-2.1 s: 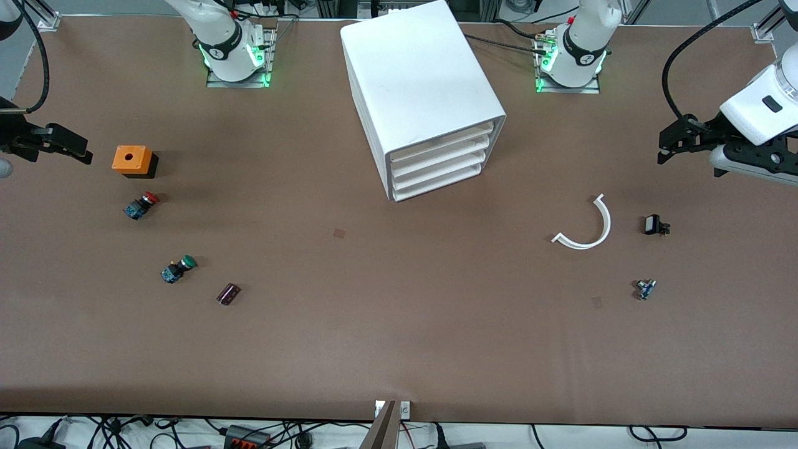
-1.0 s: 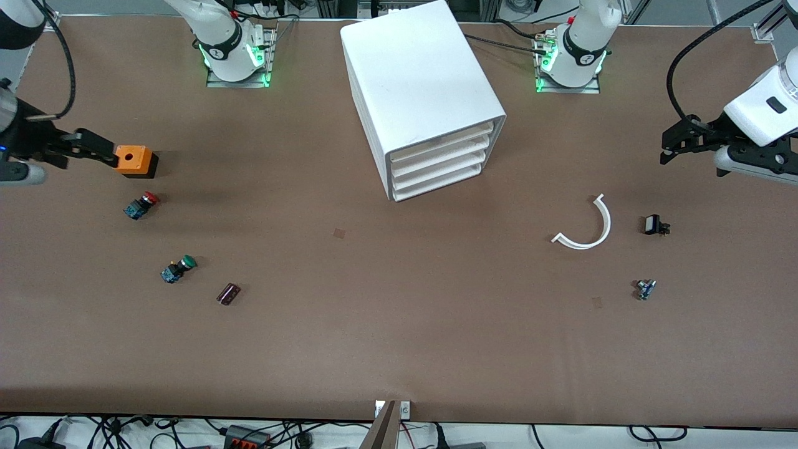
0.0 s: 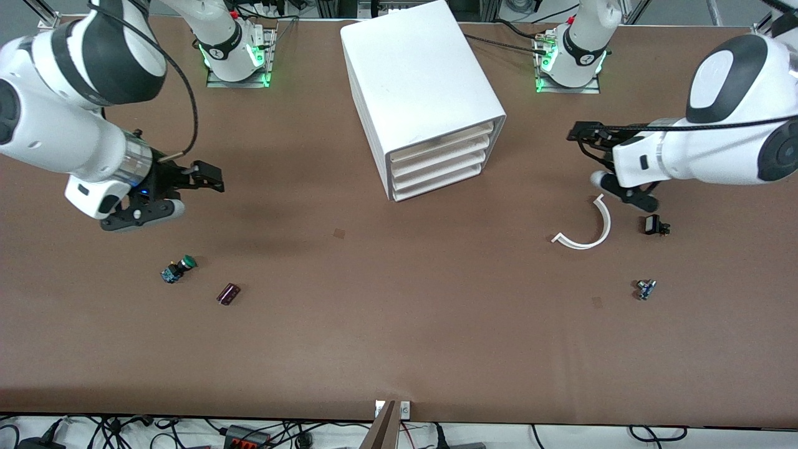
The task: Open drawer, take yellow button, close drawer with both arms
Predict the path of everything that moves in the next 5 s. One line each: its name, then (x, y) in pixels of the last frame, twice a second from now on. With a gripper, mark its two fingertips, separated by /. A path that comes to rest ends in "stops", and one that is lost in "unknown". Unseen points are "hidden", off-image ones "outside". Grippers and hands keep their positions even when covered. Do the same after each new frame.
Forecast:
white drawer: (424, 95) (424, 95) (424, 95) (424, 95) (424, 95) (424, 95) (424, 95) (428, 106) (438, 131) (443, 144) (444, 146)
yellow push button: hidden hidden hidden hidden hidden hidden hidden hidden (443, 151) (448, 165) (449, 167)
robot's left gripper: (571, 136)/(605, 154) (533, 126)/(549, 154) (489, 149)/(497, 173) (455, 150)/(458, 167) (458, 138)/(459, 150) (459, 130)/(459, 139) (459, 128)/(459, 131) (462, 135)/(462, 137) (471, 157)/(471, 159) (479, 173)/(479, 175) (486, 176)/(486, 190)
robot's right gripper: (179, 198)/(219, 188) (222, 210)/(262, 195) (248, 221)/(287, 204) (252, 221)/(291, 204) (252, 228)/(291, 211) (251, 228)/(291, 212) (250, 230)/(290, 213) (250, 232)/(291, 215) (253, 235)/(293, 217) (288, 229)/(328, 210) (338, 213)/(378, 193)

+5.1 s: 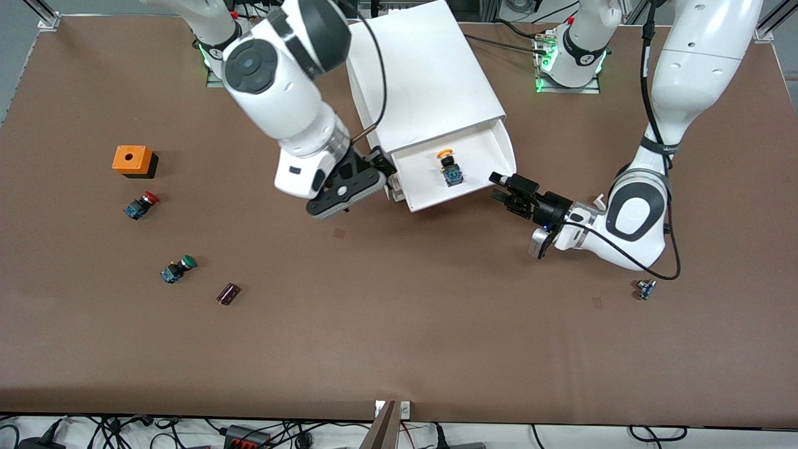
yellow push button: (449, 167) (449, 167) (449, 167) (449, 167) (452, 167) (456, 169) (396, 199) (320, 224) (263, 232) (252, 234) (255, 234)
robot's left gripper: (489, 177)/(490, 191) (509, 180)/(527, 189) (548, 201)/(583, 203) (558, 214)/(595, 216) (562, 229)/(600, 230) (561, 230)/(599, 229) (548, 230)/(586, 226) (500, 227)/(538, 218) (467, 218)/(504, 210) (454, 203)/(490, 195) (445, 192)/(481, 182)
robot's right gripper: (347, 208)/(387, 188) (395, 188)/(435, 170) (423, 183)/(461, 169) (433, 180)/(469, 167) (441, 178)/(465, 170) (449, 178)/(466, 173) (396, 205)/(415, 201) (300, 234)/(319, 230) (253, 240)/(270, 236) (235, 243)/(250, 240) (249, 239)/(264, 236)

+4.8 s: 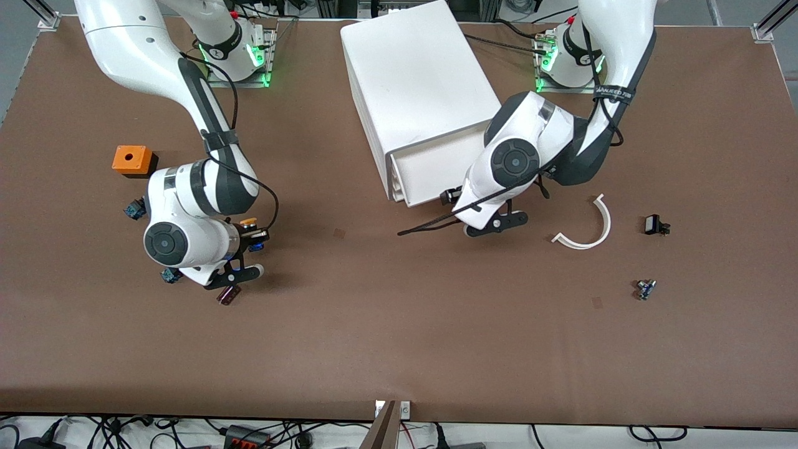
white drawer: (441, 141) (435, 125) (428, 105) (424, 95) stops
yellow push button: (252, 234) (259, 233) (269, 233) stops
robot's left gripper: (452, 199)/(487, 190) (440, 182)/(475, 173) (435, 166)/(471, 159) (431, 161)/(466, 153) (431, 160)/(466, 151) (430, 159)/(465, 151) (466, 192)/(506, 186) (552, 215)/(599, 218) (624, 203)/(674, 213) (642, 181)/(692, 192) (640, 177)/(689, 188)
robot's right gripper: (246, 241)/(261, 237) (255, 239)/(269, 236) (262, 240)/(278, 236) (223, 241)/(259, 231) (169, 231)/(211, 223) (127, 224)/(173, 219) (77, 224)/(128, 223) (26, 209)/(79, 211) outside/(43, 190) (3, 183)/(56, 187) (16, 165)/(67, 169)

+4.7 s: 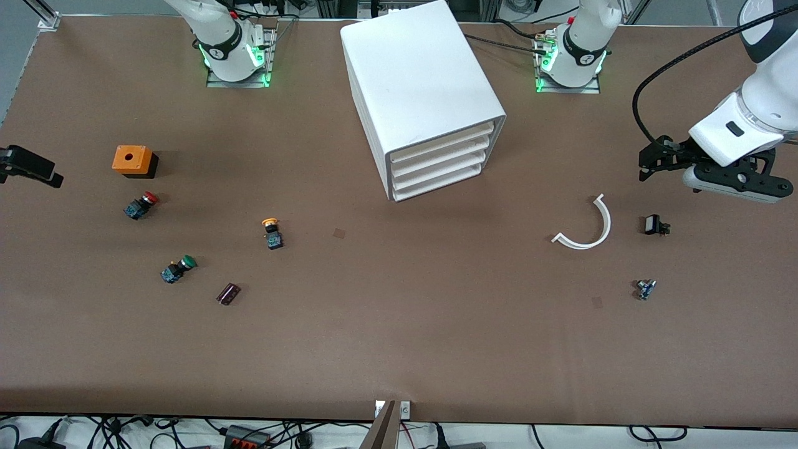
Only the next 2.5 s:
robot's right gripper: (7, 178)/(59, 183) (18, 163)/(70, 167) (19, 163)/(71, 166) (20, 162)/(71, 166) (24, 162)/(74, 166) (27, 163)/(78, 166)

